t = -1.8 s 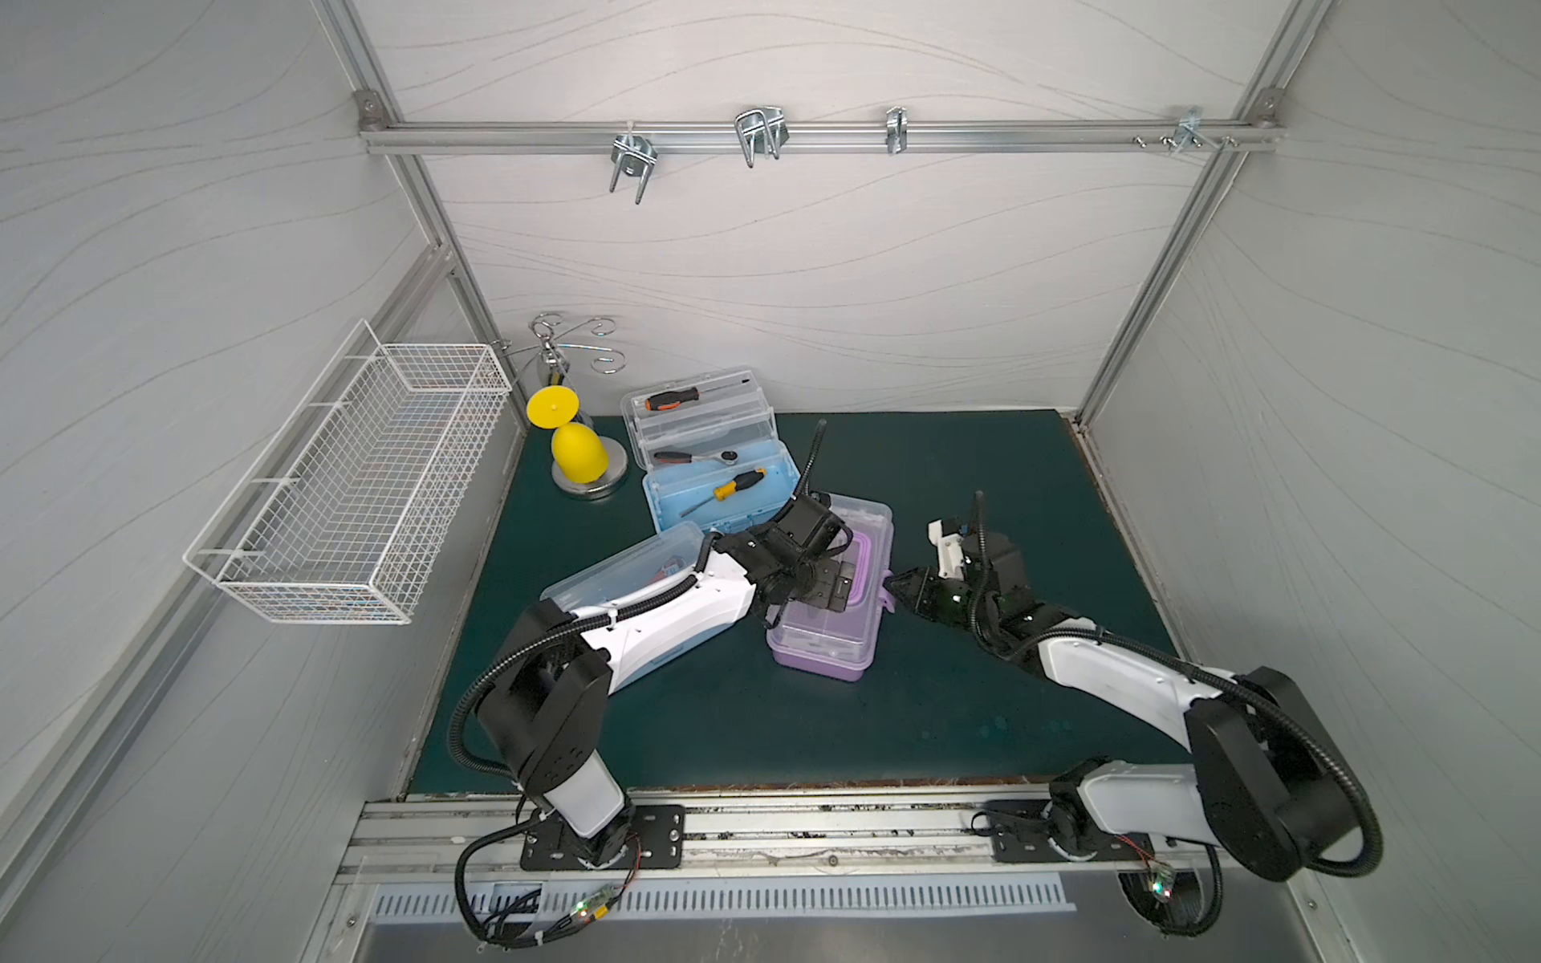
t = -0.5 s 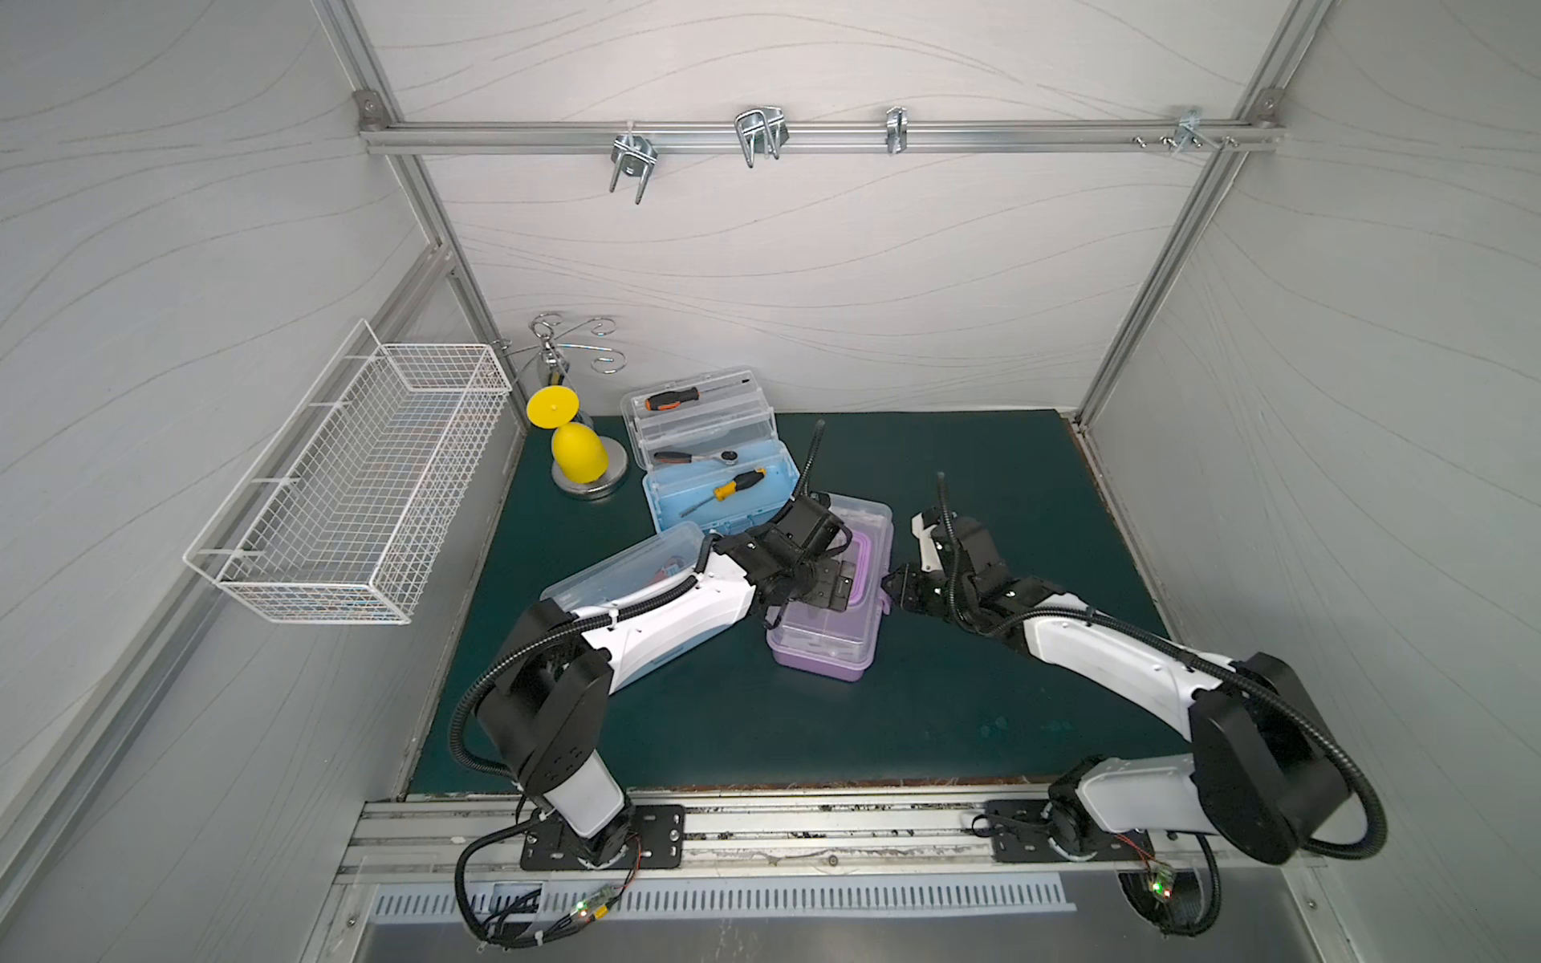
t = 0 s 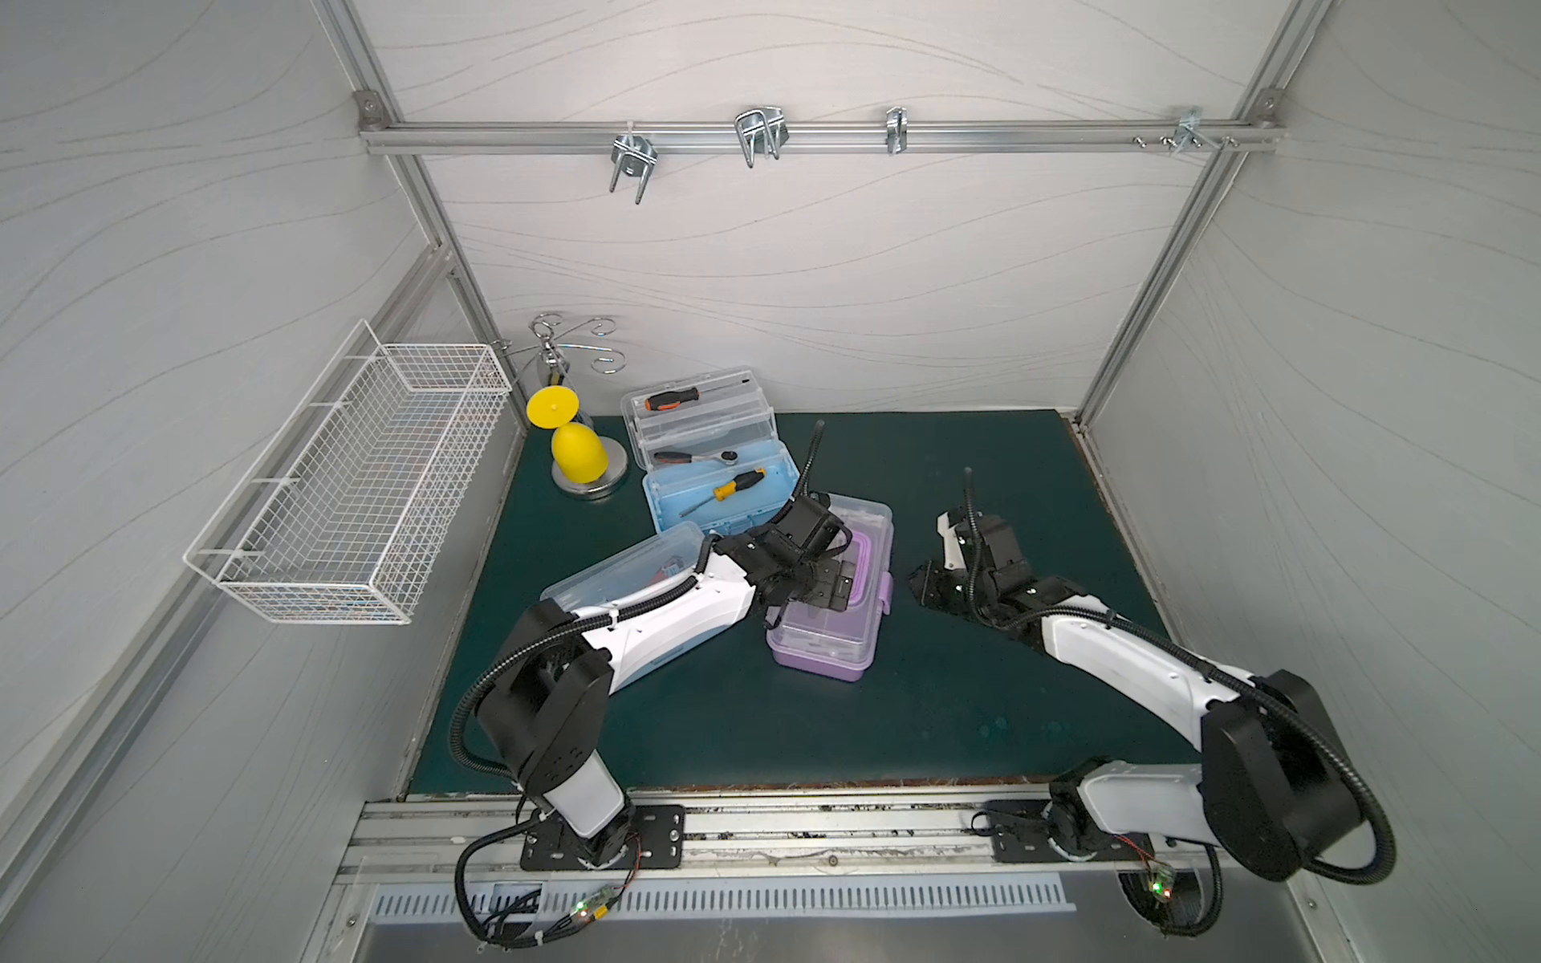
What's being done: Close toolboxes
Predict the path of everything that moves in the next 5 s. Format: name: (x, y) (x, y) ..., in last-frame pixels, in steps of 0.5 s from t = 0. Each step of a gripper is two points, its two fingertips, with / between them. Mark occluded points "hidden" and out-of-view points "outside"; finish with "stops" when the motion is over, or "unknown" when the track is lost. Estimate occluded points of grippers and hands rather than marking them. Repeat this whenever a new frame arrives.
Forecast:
purple toolbox with clear lid: (831, 587) (831, 587) (831, 587) (831, 587) (831, 587) (831, 587) (831, 587) (849, 579) (895, 557) (940, 535) (968, 522)
robot's left gripper: (790, 570)/(844, 586) (791, 570)/(846, 586) (794, 569)/(848, 583) (796, 567)/(850, 580) (792, 564)/(847, 582) (755, 551)/(816, 572) (721, 579)/(782, 597) (714, 583)/(776, 598) (714, 585)/(775, 600) (710, 586)/(771, 599) (737, 557)/(796, 572)
robot's right gripper: (904, 581)/(914, 584) (889, 601)/(899, 603) (884, 607)/(894, 608) (882, 604)/(896, 606) (892, 582)/(926, 583) (870, 580)/(915, 572) (860, 553)/(907, 549) (855, 542)/(896, 539) (904, 512)/(947, 515) (986, 488)/(1029, 501) (974, 498)/(1021, 508)

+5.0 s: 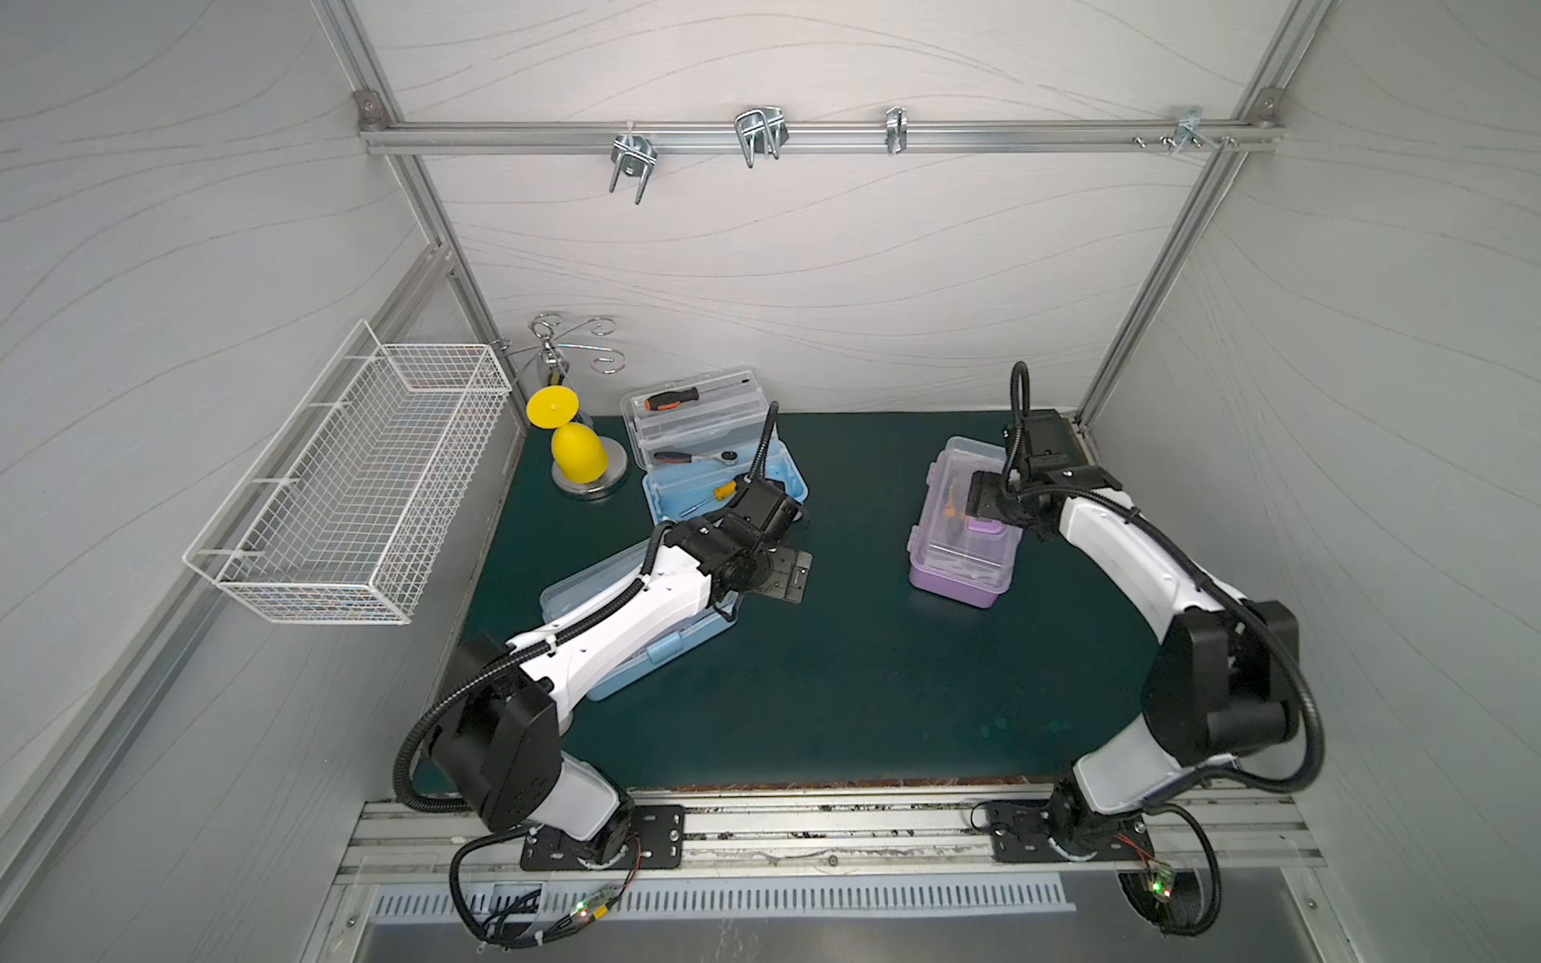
blue toolbox with clear lid: (713, 455) (713, 455) (713, 455) (713, 455) (714, 455) (725, 465) (775, 474) (824, 513) (837, 533) (845, 552) (845, 555)
robot's left gripper: (737, 557)/(796, 572) (756, 523)/(811, 538) (750, 496)/(801, 507) (750, 499)/(799, 512) (761, 506)/(808, 518) (806, 516)/(852, 537) (848, 542)/(893, 570) (894, 589)/(939, 623) (897, 617)/(944, 654) (915, 646)/(961, 689) (895, 614)/(946, 658)
robot's right gripper: (974, 498)/(1021, 508) (918, 552)/(962, 555) (895, 585)/(938, 582) (887, 592)/(928, 588) (888, 596)/(930, 594) (918, 581)/(959, 588) (947, 559)/(987, 573) (956, 560)/(993, 575) (958, 551)/(994, 566) (957, 553)/(991, 567) (946, 538)/(980, 548)

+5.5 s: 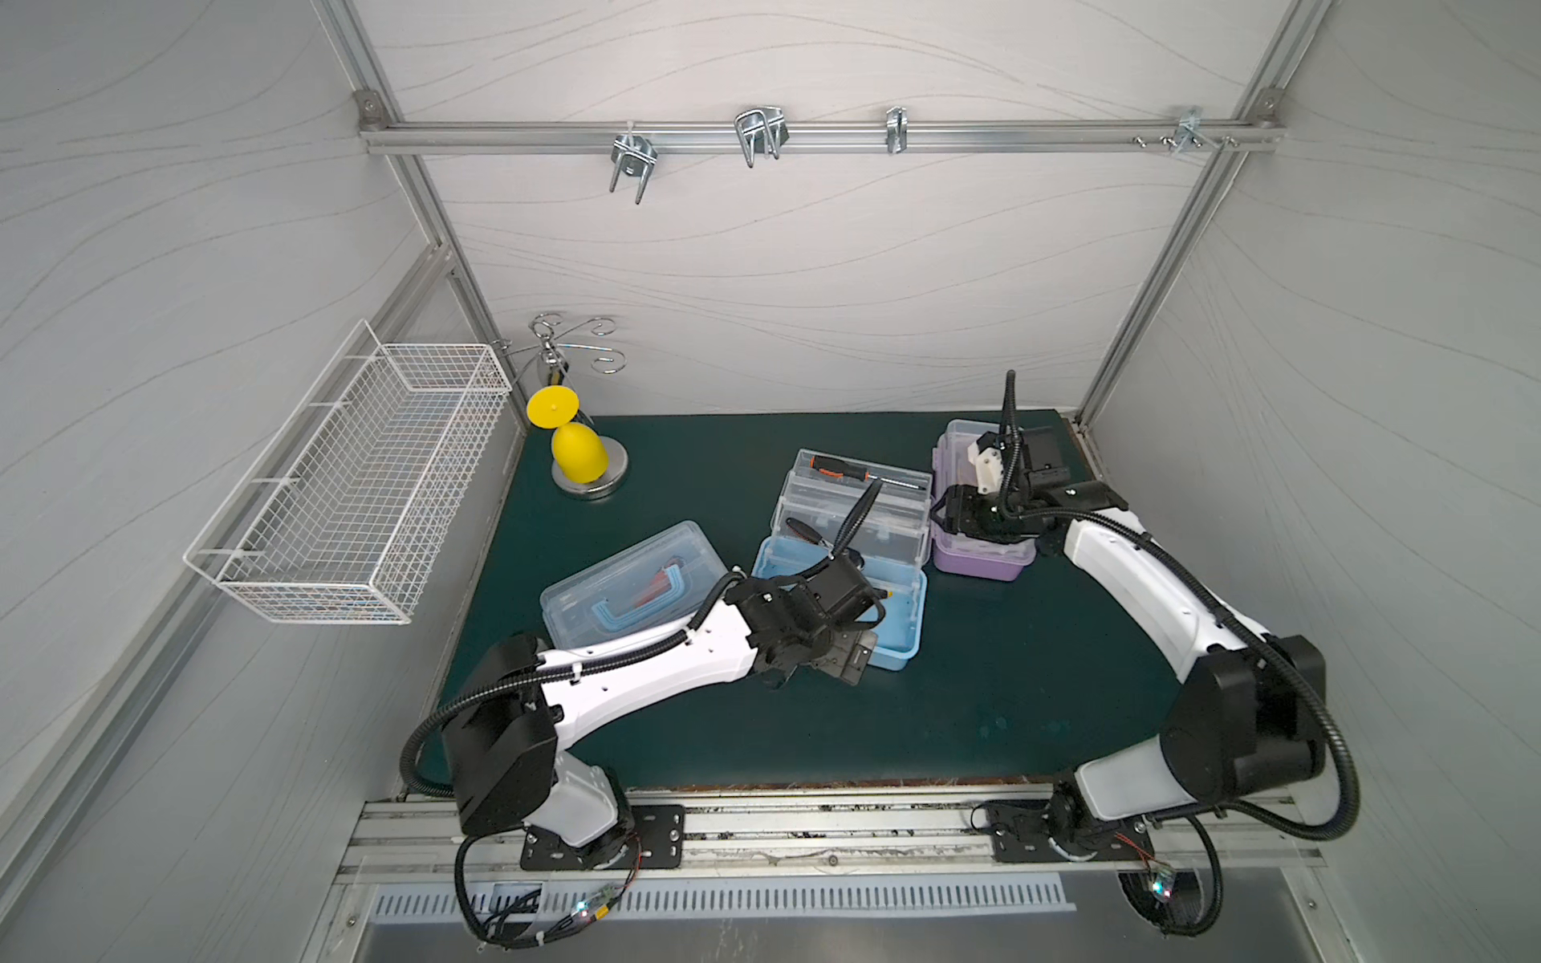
robot's left gripper: (803, 619)/(862, 649) (776, 643)/(836, 663) (776, 646)/(835, 664) (779, 655)/(836, 673) (777, 657)/(834, 675) (779, 653)/(837, 672) (777, 653)/(834, 673) (781, 638)/(838, 659) (774, 625)/(833, 643) (761, 629)/(822, 645) (728, 672)/(787, 686)
robot's right gripper: (932, 514)/(962, 520) (921, 503)/(942, 507) (917, 509)/(925, 510) (919, 512)/(923, 512) (931, 532)/(938, 533) (916, 546)/(931, 547) (911, 554)/(930, 553) (903, 600)/(920, 598) (899, 592)/(920, 589) (880, 548)/(902, 541) (860, 541)/(881, 533)

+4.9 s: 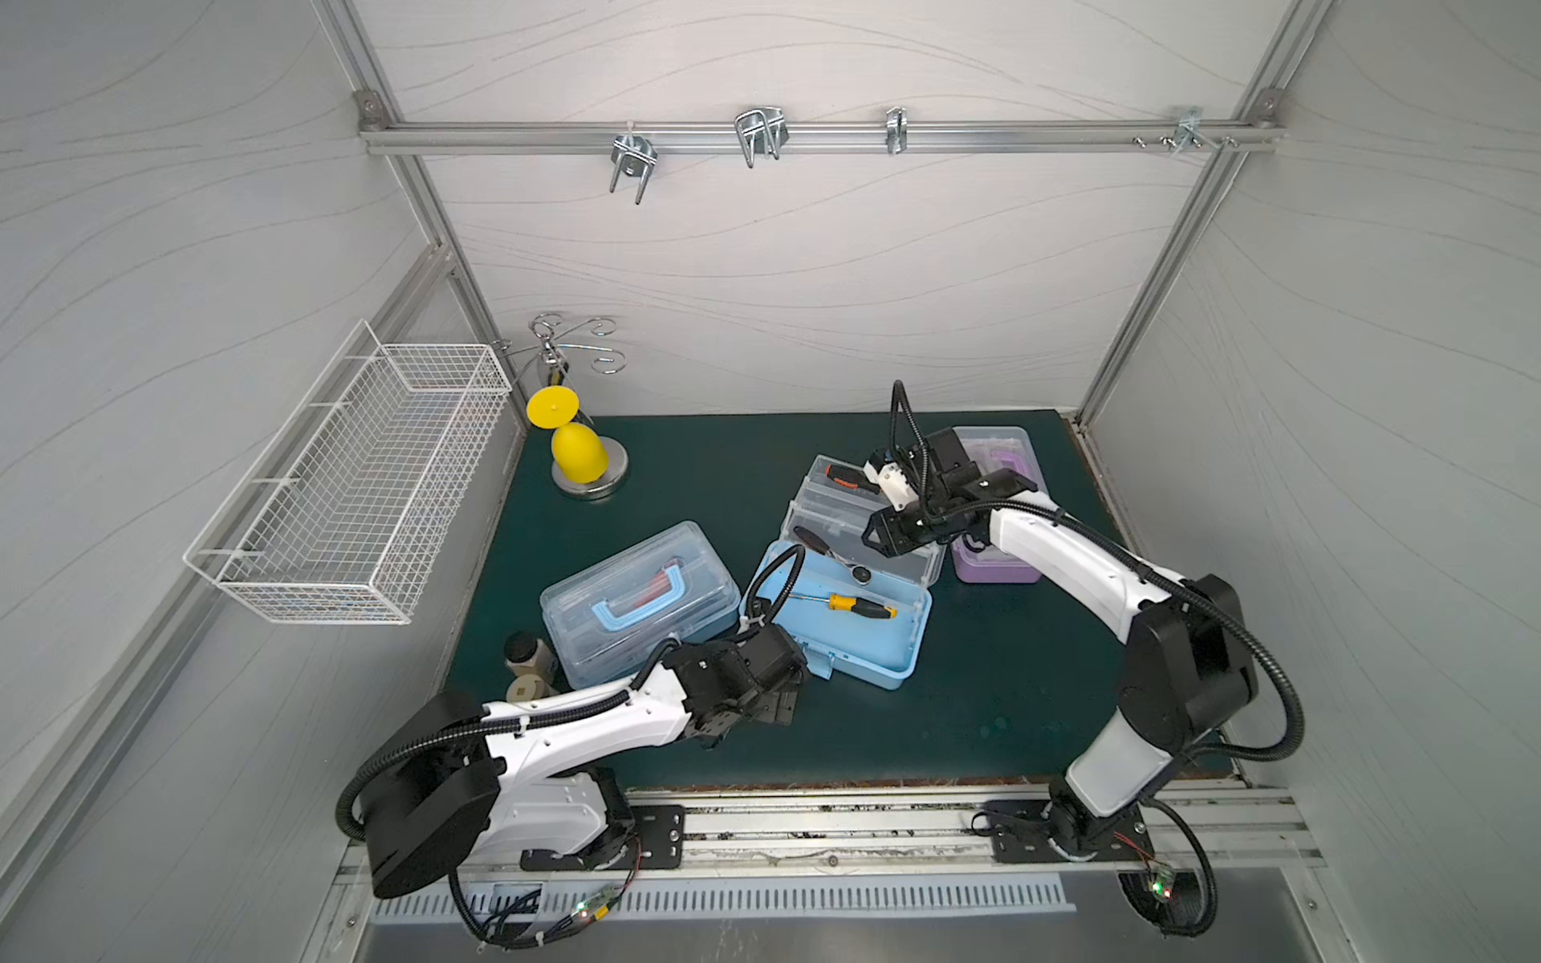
blue toolbox with clear lid: (850, 571) (850, 571) (843, 580) (837, 588) (836, 590) (837, 588) (838, 589) (840, 599) stops
robot's left gripper: (727, 670)/(787, 685) (747, 671)/(805, 684) (748, 663)/(806, 672) (732, 673)/(790, 683) (732, 675)/(790, 684) (732, 675)/(790, 684) (732, 673)/(790, 682) (731, 653)/(790, 657) (723, 653)/(783, 657) (716, 653)/(776, 656) (705, 655)/(766, 657)
robot's right gripper: (863, 540)/(884, 532) (857, 541)/(873, 534) (838, 550)/(851, 542) (821, 560)/(833, 552) (815, 563)/(824, 556) (795, 586)/(807, 576) (789, 594)/(805, 583) (793, 631)/(810, 620) (794, 635)/(816, 621) (805, 659)/(837, 637) (811, 674)/(848, 645)

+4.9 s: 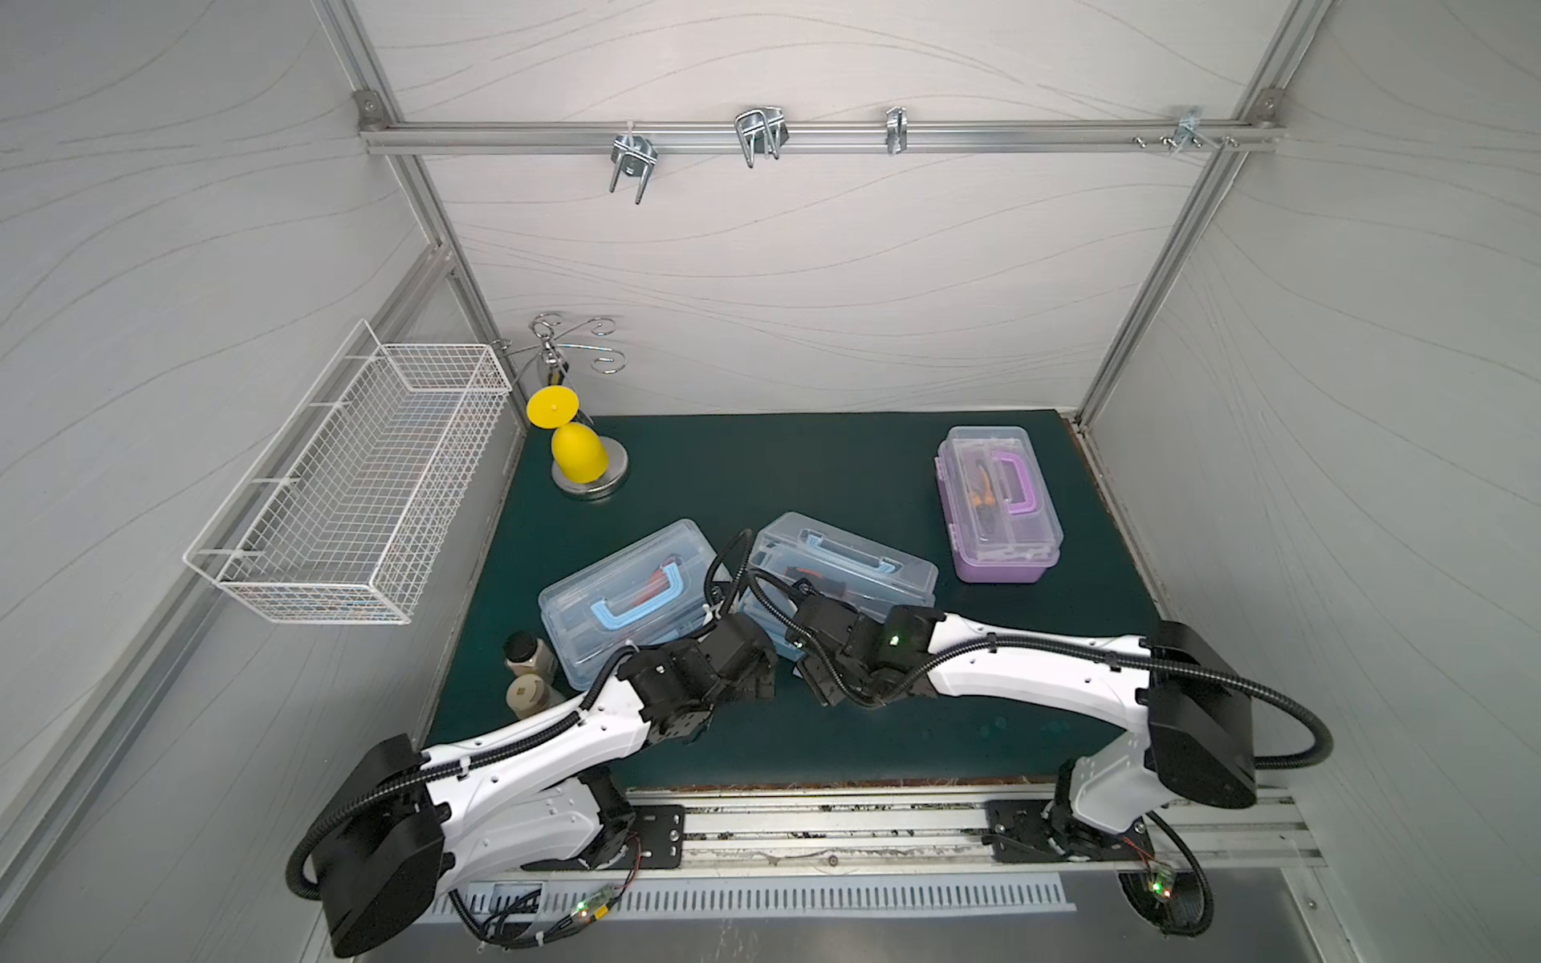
blue toolbox with clear lid: (838, 604) (845, 616) (845, 619) (842, 620) (835, 628) stops
robot's left gripper: (707, 654)/(768, 657) (703, 654)/(764, 657) (702, 654)/(764, 657) (697, 652)/(759, 654) (690, 651)/(752, 653) (682, 657)/(745, 660) (693, 655)/(754, 656) (686, 659)/(748, 661) (695, 627)/(759, 634) (721, 598)/(783, 610) (747, 588)/(806, 602)
robot's right gripper: (809, 670)/(845, 643) (817, 686)/(859, 654) (799, 682)/(842, 641) (780, 700)/(819, 648) (772, 724)/(806, 668) (760, 740)/(794, 679) (749, 753)/(781, 685) (773, 760)/(808, 698) (823, 721)/(875, 672) (880, 707)/(941, 673) (887, 702)/(948, 678)

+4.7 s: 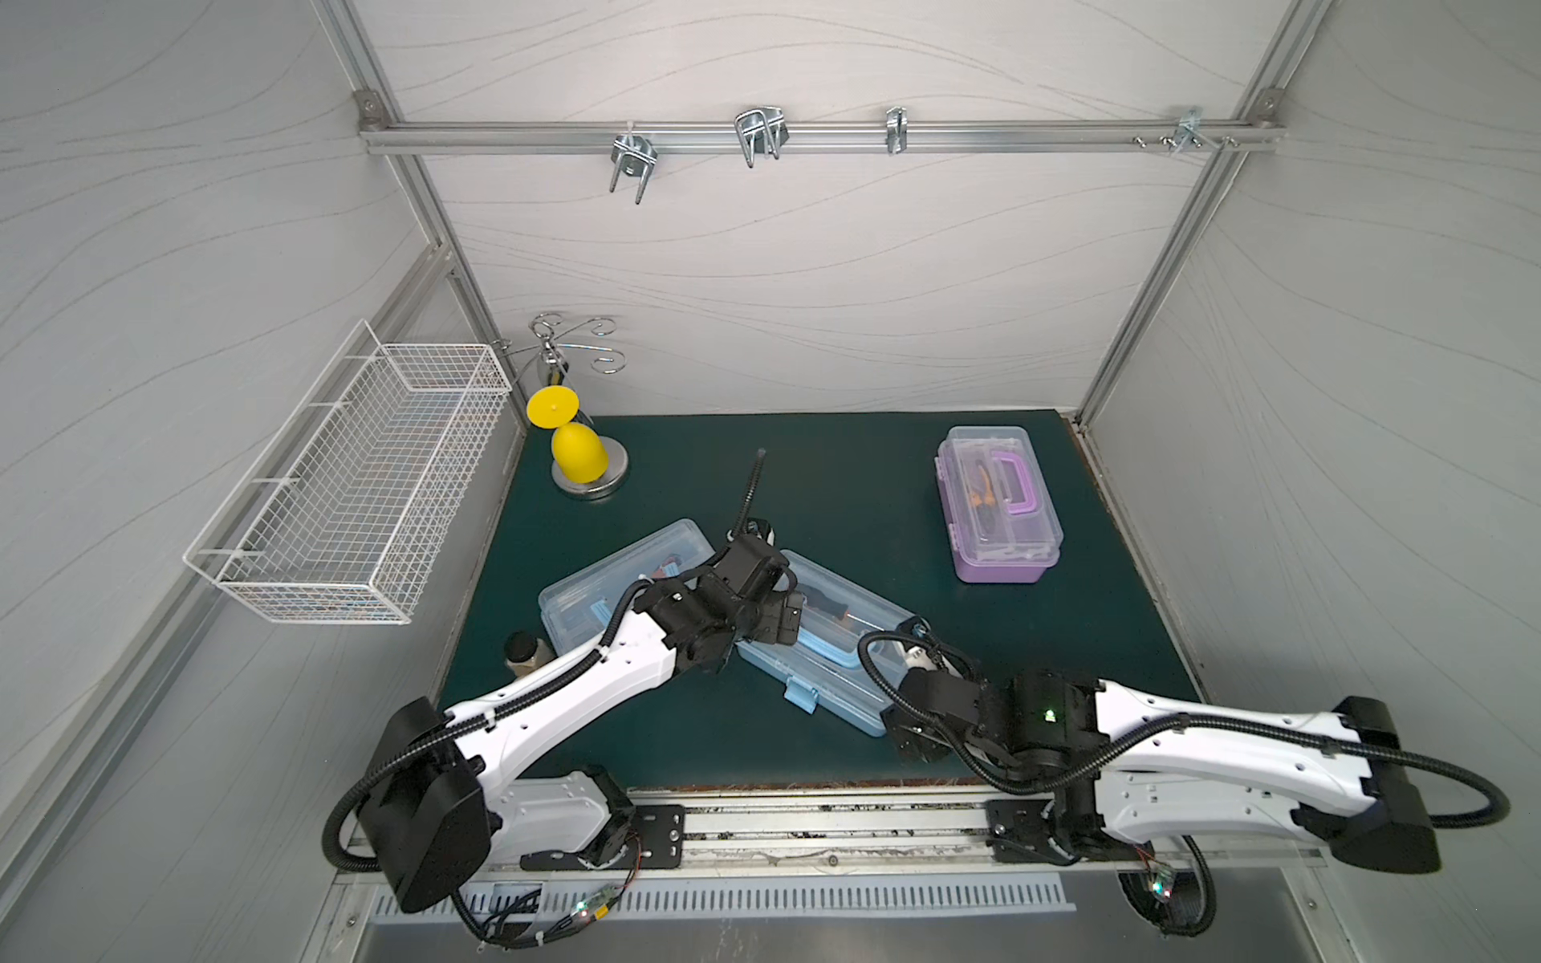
blue toolbox with clear lid: (826, 640) (838, 629) (839, 607) (840, 585) (835, 583) (832, 583) (826, 581) (826, 586) (829, 587) (826, 588) (814, 590)
robot's left gripper: (733, 592)/(794, 606) (750, 590)/(809, 604) (758, 588)/(817, 600) (758, 586)/(817, 597) (754, 555)/(813, 572) (772, 536)/(827, 551) (773, 548)/(829, 561) (780, 573)/(837, 587) (776, 574)/(833, 587) (772, 578)/(830, 590) (762, 583)/(821, 592)
robot's right gripper: (886, 716)/(945, 683) (896, 682)/(958, 666) (914, 638)/(972, 632) (901, 598)/(954, 593) (894, 589)/(944, 586) (872, 582)/(915, 583) (864, 564)/(903, 568) (858, 552)/(895, 555) (882, 567)/(920, 568) (895, 596)/(935, 597) (860, 596)/(900, 591)

